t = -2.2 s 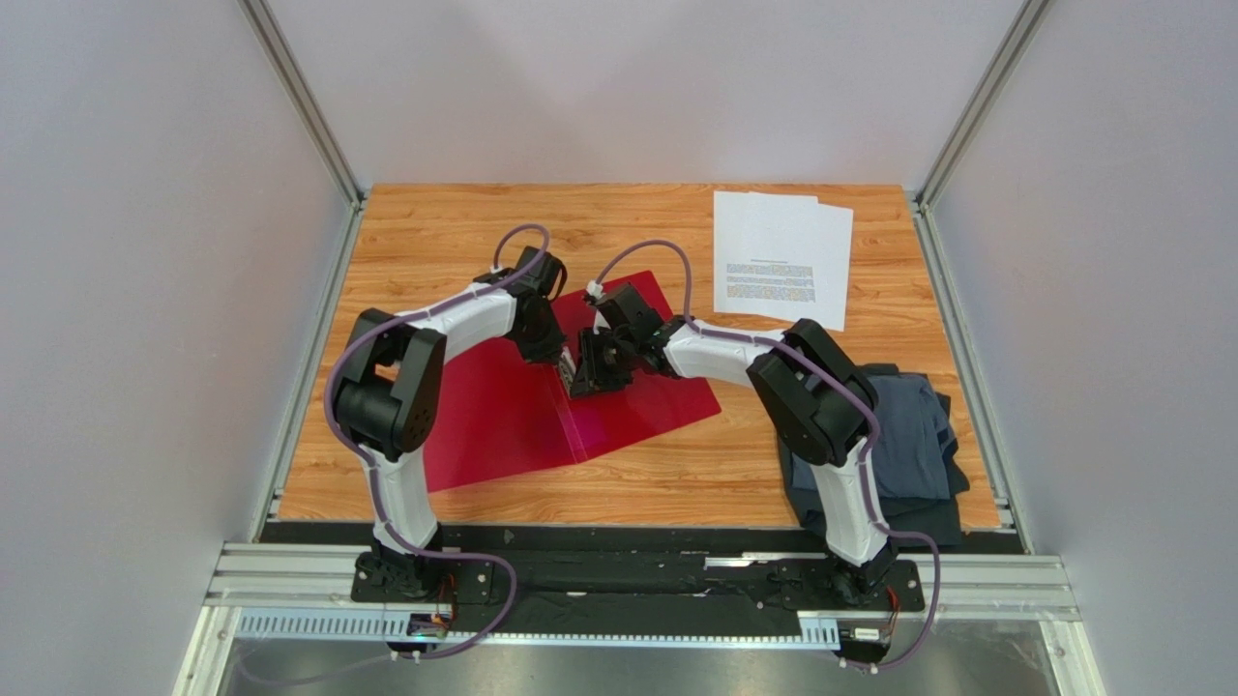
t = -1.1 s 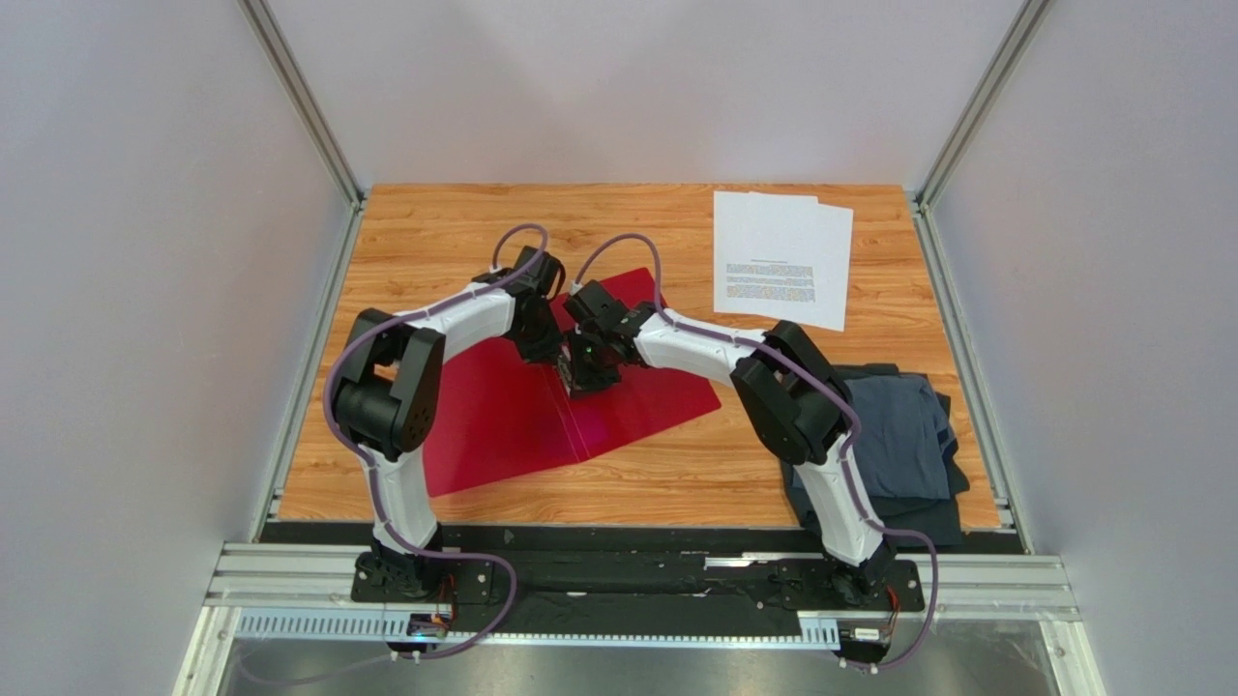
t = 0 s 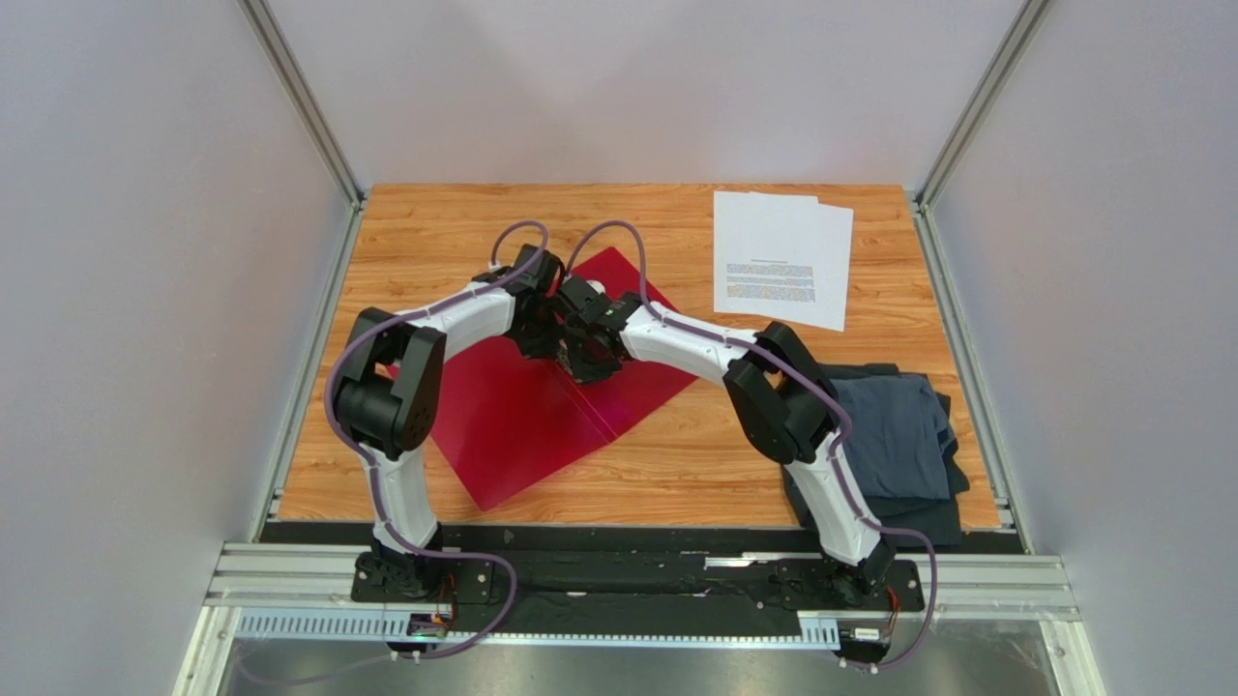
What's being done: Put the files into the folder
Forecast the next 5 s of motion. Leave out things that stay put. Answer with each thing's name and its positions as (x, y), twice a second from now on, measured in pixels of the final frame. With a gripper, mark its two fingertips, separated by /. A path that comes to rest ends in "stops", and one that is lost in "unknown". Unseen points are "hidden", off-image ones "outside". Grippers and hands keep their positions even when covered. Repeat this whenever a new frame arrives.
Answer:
red folder: (545, 377) (545, 377) (526, 393) (524, 394) (524, 390) (536, 357) (539, 348) stops
robot's left gripper: (555, 357)/(555, 357) (555, 355)/(555, 355) (518, 365)/(541, 356) (494, 395)/(507, 389) (527, 383)/(535, 378) (550, 314)/(560, 305) (520, 322)/(542, 304) (501, 383)/(510, 375) (502, 399)/(512, 389) (501, 397)/(516, 386) (586, 359)/(609, 356)
robot's right gripper: (587, 381)/(587, 381) (574, 362)/(574, 362) (574, 337)/(597, 340) (593, 360)/(612, 364) (593, 361)/(610, 365) (607, 341)/(624, 344) (592, 344)/(617, 352) (521, 350)/(543, 357) (505, 322)/(527, 331) (515, 247)/(535, 260) (744, 211)/(782, 223)

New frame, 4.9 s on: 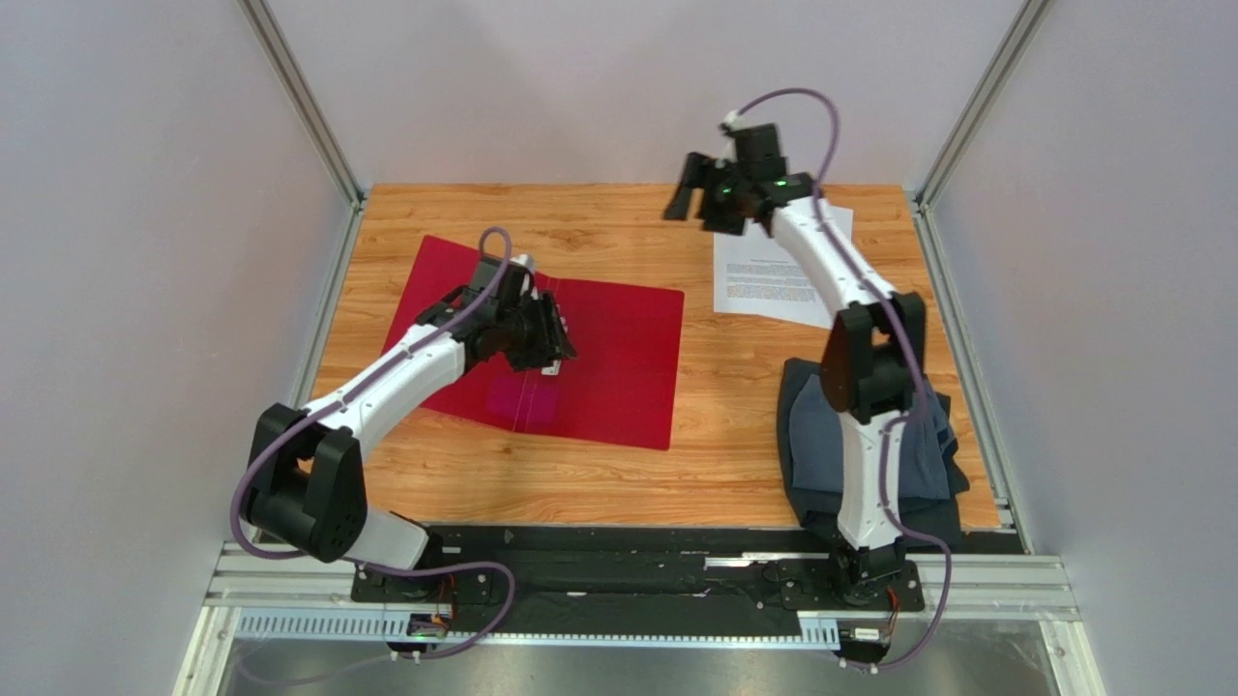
white sheet with dense paragraphs: (766, 253) (766, 253) (766, 253) (765, 253) (755, 252) (743, 251) (739, 251) (744, 251) (727, 246) (698, 249) (698, 249)
robot's left gripper: (555, 361)/(577, 354) (668, 309)/(689, 307) (729, 286)/(740, 282) (745, 284)/(749, 281) (734, 300)/(736, 298) (737, 302)/(738, 301) (738, 303)/(738, 303) (738, 307)/(743, 303) (742, 275)/(755, 269) (717, 270)/(725, 265) (700, 278)/(703, 276)
robot's right gripper: (668, 217)/(704, 227) (791, 265)/(829, 275) (793, 271)/(831, 280) (791, 279)/(829, 285) (787, 278)/(824, 284) (769, 267)/(800, 280) (776, 263)/(798, 286) (787, 264)/(789, 267) (787, 247)/(797, 260) (779, 242)/(793, 259) (748, 244)/(767, 256)

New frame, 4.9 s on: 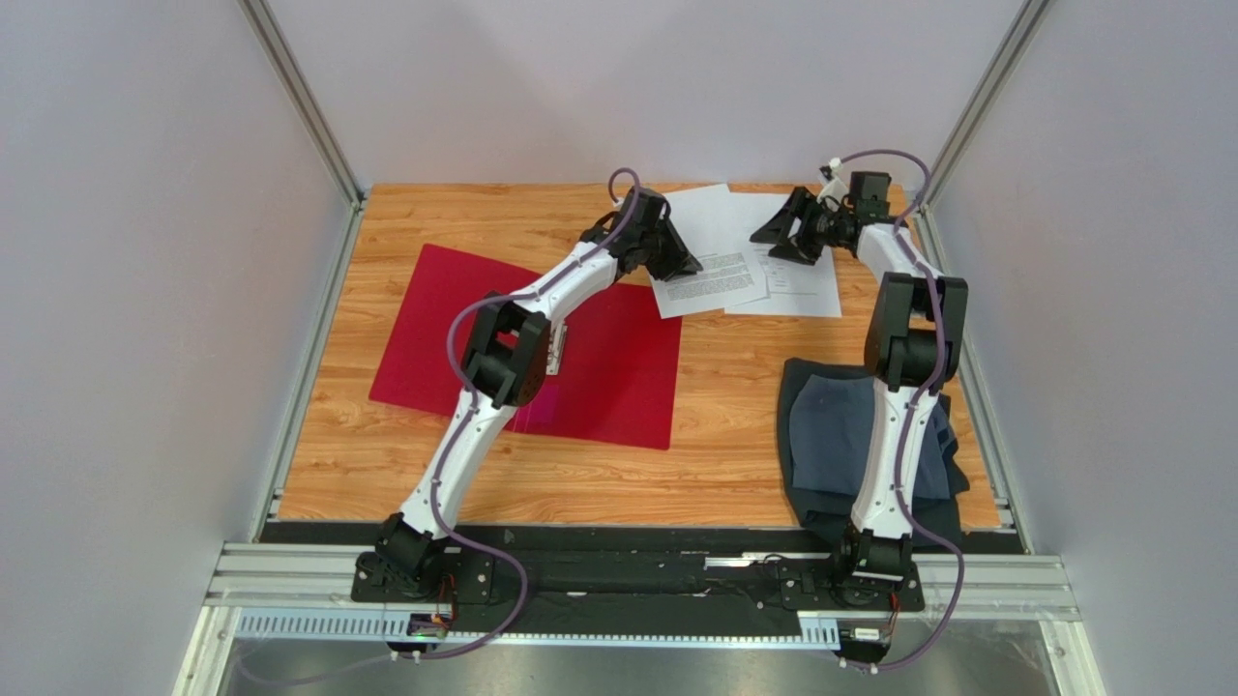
white sheet with dense paragraphs: (698, 249) (698, 249) (697, 249) (698, 249) (698, 251) (701, 254) (704, 267) (665, 310) (631, 337) stops
robot's left gripper: (699, 270)/(702, 268) (700, 289)/(702, 287) (700, 289)/(703, 287) (701, 291)/(703, 289) (702, 292)/(704, 290) (689, 290)/(706, 279) (570, 267)/(590, 257) (546, 370)/(567, 362) stops
robot's right gripper: (755, 238)/(772, 252) (747, 255)/(768, 267) (740, 256)/(755, 268) (739, 262)/(746, 270) (745, 269)/(749, 273) (749, 267)/(749, 267) (764, 252)/(764, 252) (706, 348)/(706, 348) (681, 354)/(681, 354) (662, 353)/(662, 353) (666, 348)/(666, 348)

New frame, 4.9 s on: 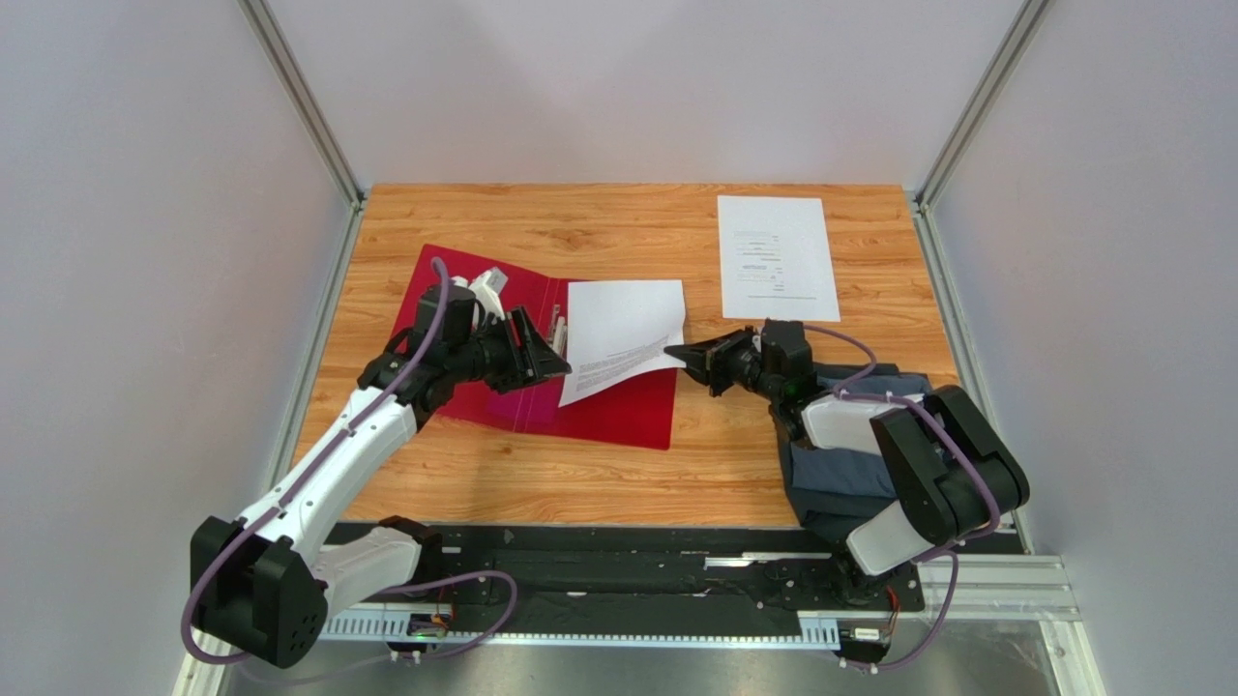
robot's right gripper: (666, 349)/(666, 349) (666, 337)/(666, 337) (656, 333)/(656, 333) (652, 339)/(652, 339) (645, 388)/(658, 402) (646, 400)/(649, 402) (650, 381)/(650, 381) (640, 362)/(640, 362) (643, 353)/(643, 353) (639, 337)/(639, 337) (621, 342)/(621, 342)

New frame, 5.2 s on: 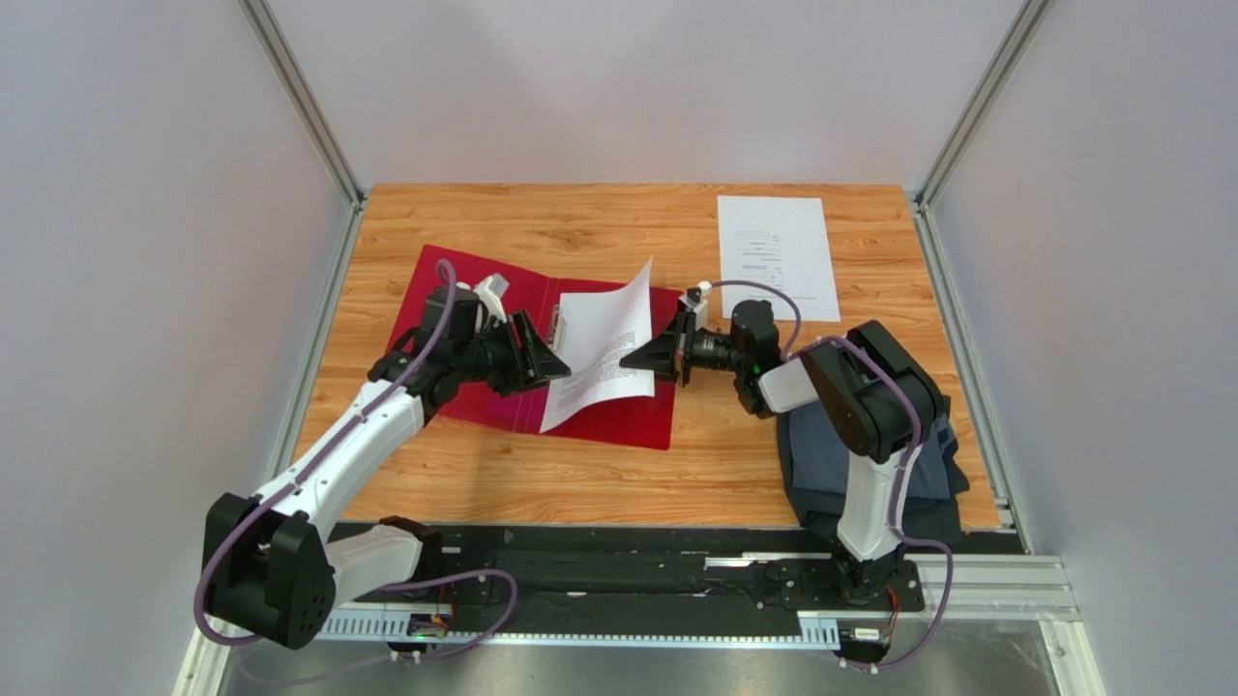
robot's left gripper: (549, 379)/(568, 370) (548, 378)/(568, 369) (548, 378)/(568, 369) (548, 379)/(567, 369) (548, 380)/(567, 371) (548, 380)/(567, 371) (546, 382)/(565, 373) (546, 382)/(565, 373) (577, 353)/(596, 347) (712, 280)/(723, 279) (759, 286)/(762, 285)
robot's right gripper: (620, 360)/(620, 360) (623, 386)/(623, 386) (625, 390)/(625, 390) (626, 385)/(626, 385) (628, 387)/(628, 387) (625, 388)/(628, 390) (621, 384)/(641, 390) (638, 386)/(678, 389) (795, 262)/(836, 280) (825, 258)/(857, 278) (830, 259)/(860, 278)

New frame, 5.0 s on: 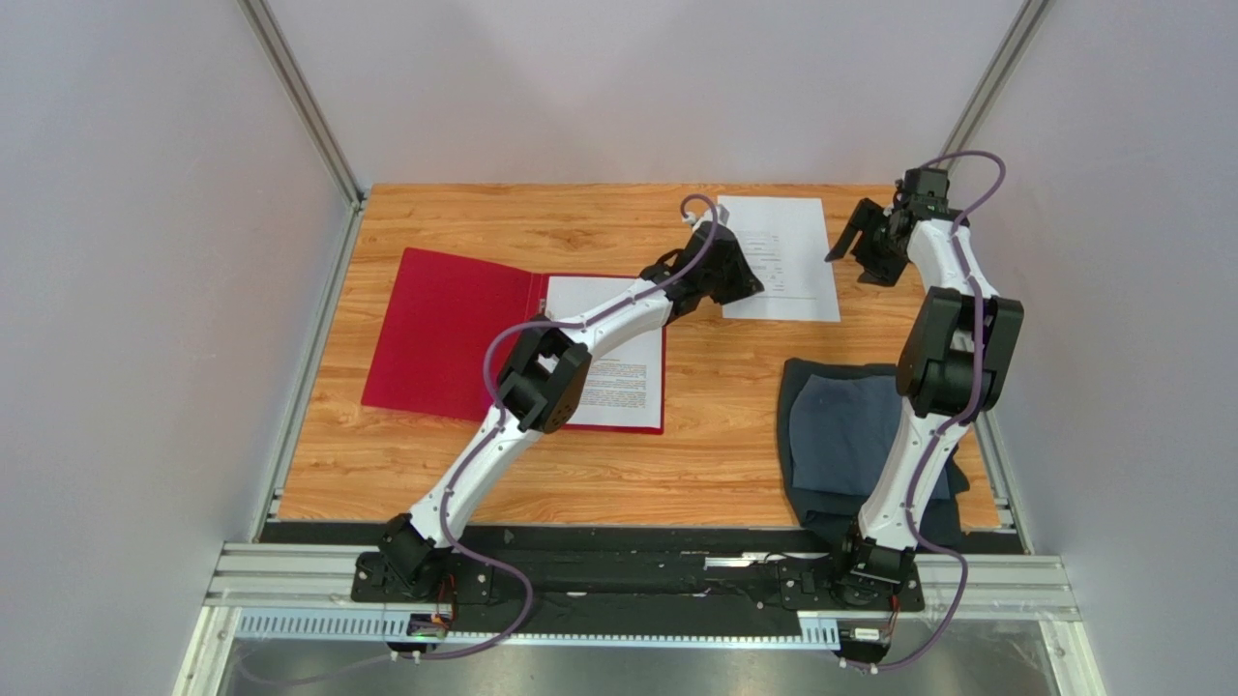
white sheet with sparse text: (778, 257) (778, 257) (775, 259) (771, 260) (763, 257) (733, 255) (735, 257) (722, 263) (718, 260) (768, 223) (745, 224)
robot's left gripper: (759, 286)/(762, 285) (748, 306)/(752, 303) (747, 312)/(755, 302) (749, 315)/(758, 304) (750, 317)/(760, 306) (751, 318)/(761, 307) (752, 318)/(761, 306) (753, 319)/(763, 307) (748, 320)/(761, 307) (740, 297)/(764, 281) (632, 310)/(660, 306)
robot's right gripper: (830, 259)/(860, 278) (821, 272)/(855, 292) (816, 289)/(851, 309) (800, 290)/(834, 308) (781, 275)/(807, 299) (777, 253)/(801, 277) (776, 266)/(792, 299) (779, 246)/(789, 279) (783, 259)/(783, 263) (813, 199)/(813, 199) (776, 178)/(776, 178)

